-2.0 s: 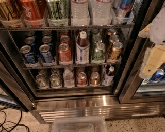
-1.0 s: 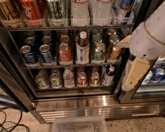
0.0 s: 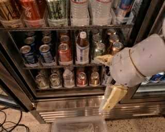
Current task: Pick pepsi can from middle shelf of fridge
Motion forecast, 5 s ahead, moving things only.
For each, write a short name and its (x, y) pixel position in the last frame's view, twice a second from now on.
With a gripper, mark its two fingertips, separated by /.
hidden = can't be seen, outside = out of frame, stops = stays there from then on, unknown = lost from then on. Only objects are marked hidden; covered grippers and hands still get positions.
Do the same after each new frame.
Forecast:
robot gripper: (95, 59)/(102, 111) (94, 59)/(101, 111) (87, 61)/(92, 113) (78, 65)/(79, 116) (72, 65)/(70, 115) (69, 65)/(63, 111) (68, 61)/(57, 103) (67, 59)/(54, 98) (67, 57)/(51, 93) (62, 58)/(45, 91) (57, 59)/(40, 93)

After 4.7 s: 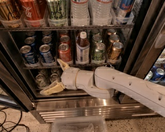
robot gripper: (57, 60)/(41, 93) (54, 59)/(36, 92) (46, 58)/(23, 91) (39, 57)/(13, 89) (34, 56)/(5, 87) (34, 66)/(1, 99) (37, 68)/(0, 100) (39, 68)/(2, 99) (50, 68)/(14, 94) (62, 68)/(26, 87) (69, 65)/(34, 79)

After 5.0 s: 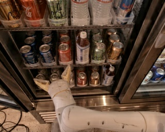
robot gripper: (69, 65)/(34, 79) (65, 59)/(30, 76) (62, 56)/(27, 73) (52, 59)/(17, 83) (40, 65)/(13, 87) (41, 66)/(14, 89) (49, 65)/(21, 85) (54, 62)/(24, 77) (56, 57)/(26, 71) (54, 54)/(26, 68) (53, 53)/(26, 65)

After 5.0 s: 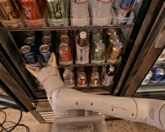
robot gripper: (53, 53)/(26, 65) (54, 54)/(28, 66) (55, 54)/(32, 65) (55, 54)/(36, 62) (56, 54)/(41, 60) (56, 51)/(39, 58) (56, 49)/(37, 57) (55, 49)/(37, 56) (55, 48)/(37, 55) (55, 49)/(37, 55) (55, 50)/(38, 55)

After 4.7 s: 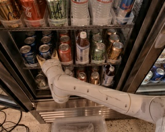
blue pepsi can: (47, 54) (47, 54) (47, 54) (48, 54) (48, 54) (48, 53) (48, 53) (48, 52) (43, 55) (11, 86) hidden
second blue pepsi can: (48, 45) (47, 45) (47, 45) (47, 45) (47, 45) (47, 45) (48, 45) (48, 46) (47, 49) (48, 53) (48, 54)
robot gripper: (55, 50)/(37, 55) (55, 50)/(38, 55) (55, 51)/(39, 55) (55, 51)/(40, 55) (55, 51)/(40, 55) (55, 50)/(39, 54) (55, 50)/(39, 54) (54, 49)/(38, 53) (51, 51)/(34, 56) (13, 70)/(8, 99) (0, 80)/(0, 117)

